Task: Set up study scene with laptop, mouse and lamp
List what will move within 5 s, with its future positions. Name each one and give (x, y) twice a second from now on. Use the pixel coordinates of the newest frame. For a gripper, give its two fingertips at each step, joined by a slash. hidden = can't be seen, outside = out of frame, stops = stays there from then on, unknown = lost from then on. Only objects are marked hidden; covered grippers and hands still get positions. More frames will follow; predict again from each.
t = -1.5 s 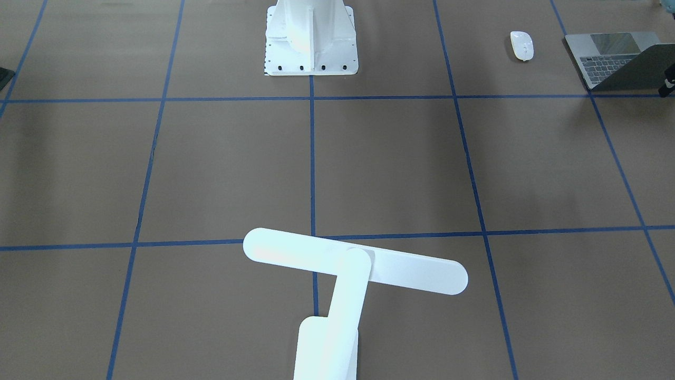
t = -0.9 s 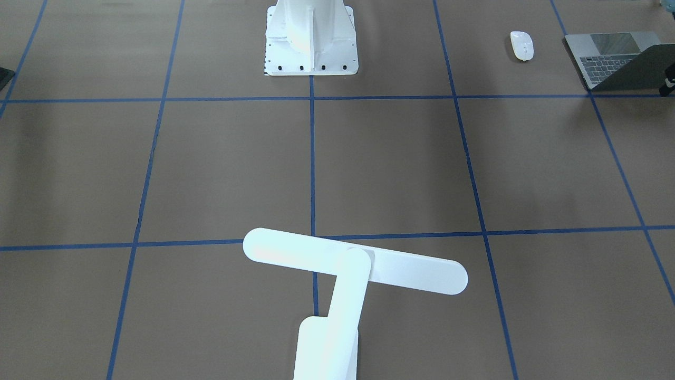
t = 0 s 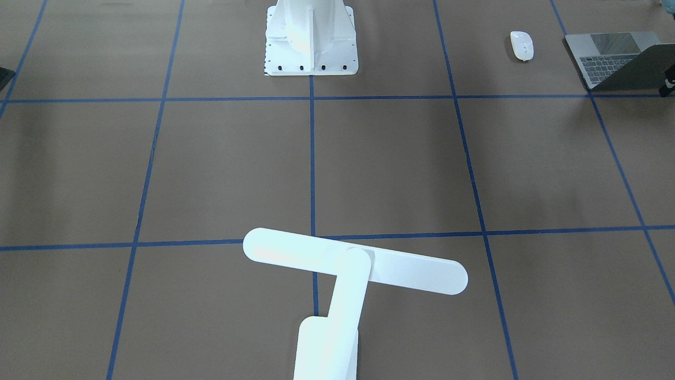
robot's left gripper: outside/(664, 94) outside/(664, 94) outside/(664, 96) outside/(663, 92) outside/(669, 80) outside outside outside outside outside outside

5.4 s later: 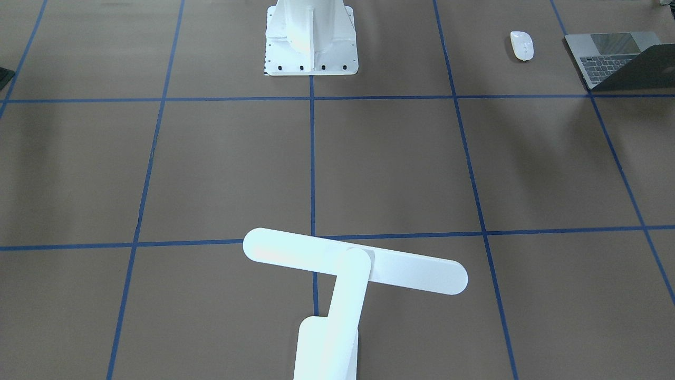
grey laptop: (622, 62) (622, 62) (632, 87) (643, 114) (633, 136) (548, 142) (463, 148) (395, 157) (380, 175) (364, 194) (355, 209)
robot's left gripper: outside outside outside outside outside (650, 168)/(651, 170) (490, 140)/(490, 142) (377, 141)/(377, 143) (367, 162)/(367, 164) (362, 189)/(362, 192) (348, 217)/(349, 220)

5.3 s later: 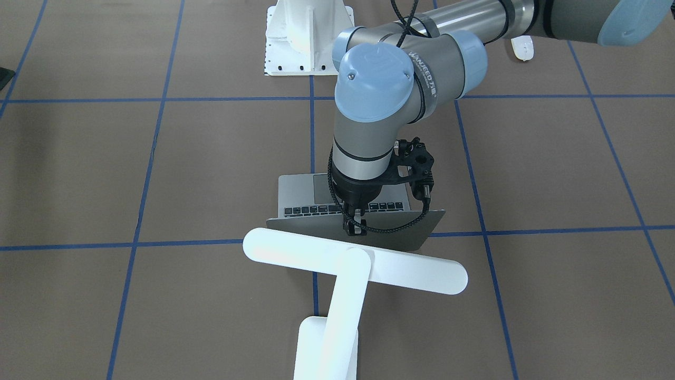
robot's left gripper: (348, 224)/(349, 226) (350, 223)/(350, 235) (369, 184)/(371, 225) (425, 117)/(416, 149) (491, 81)/(461, 97) (542, 69)/(502, 75) (561, 67)/(518, 72) (558, 63)/(516, 66) (556, 55)/(513, 57) (556, 51)/(513, 52) (556, 50)/(512, 51)

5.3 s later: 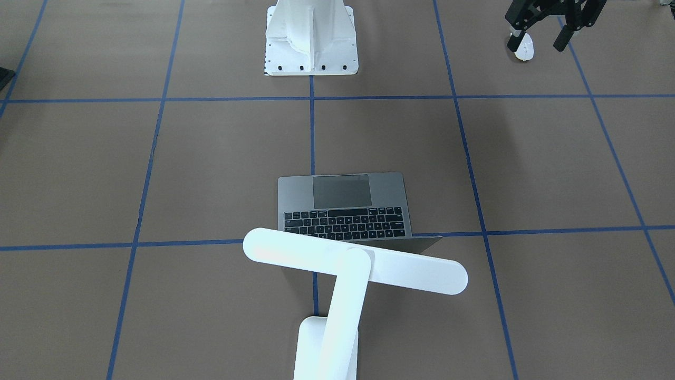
black mouse pad: (4, 78) (4, 78) (4, 78) (4, 78) (5, 77) (5, 76) (5, 77) (5, 80) (5, 92) (11, 121) (71, 143)
robot's right gripper: outside outside outside outside outside outside outside outside outside outside (50, 162)/(50, 162)

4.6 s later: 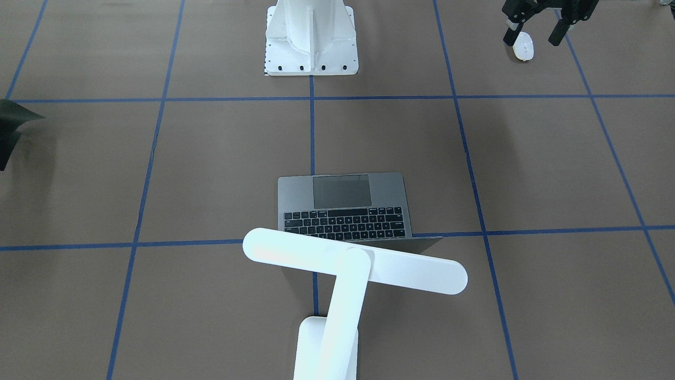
black mouse pad: (12, 127) (85, 146) (154, 165) (192, 179) (202, 184) (212, 190) stops
robot's left gripper: (551, 45)/(508, 45) (551, 46)/(509, 46) (552, 47)/(510, 48) (552, 48)/(510, 50) (551, 49)/(510, 50) (550, 47)/(508, 48) (550, 47)/(508, 47) (552, 47)/(511, 50) (557, 51)/(516, 54) (572, 58)/(527, 59) (576, 79)/(532, 77)
robot's right gripper: outside (65, 167)/(65, 167) (149, 182)/(149, 182) (190, 199)/(190, 199) (211, 200)/(211, 201) (223, 207)/(211, 219) (215, 224)/(203, 237) (180, 228)/(168, 237) (119, 215)/(100, 214) (40, 192)/(7, 194) outside

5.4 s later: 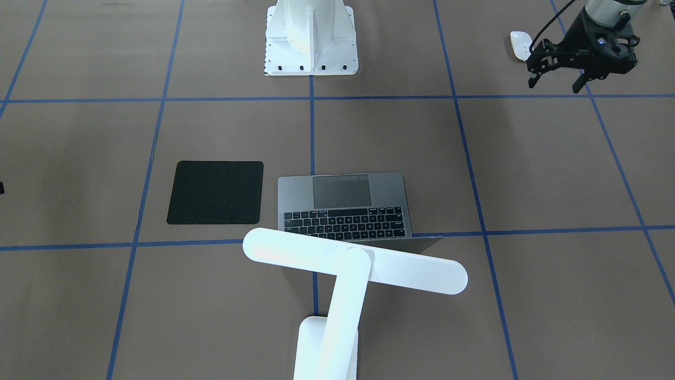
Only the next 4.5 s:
robot's left gripper: (576, 91)/(536, 86) (590, 73)/(554, 70) (564, 65)/(530, 64) (550, 65)/(518, 65) (543, 61)/(512, 61) (536, 56)/(506, 56) (536, 51)/(507, 50) (539, 48)/(510, 48) (535, 45)/(507, 45) (534, 45)/(507, 44)

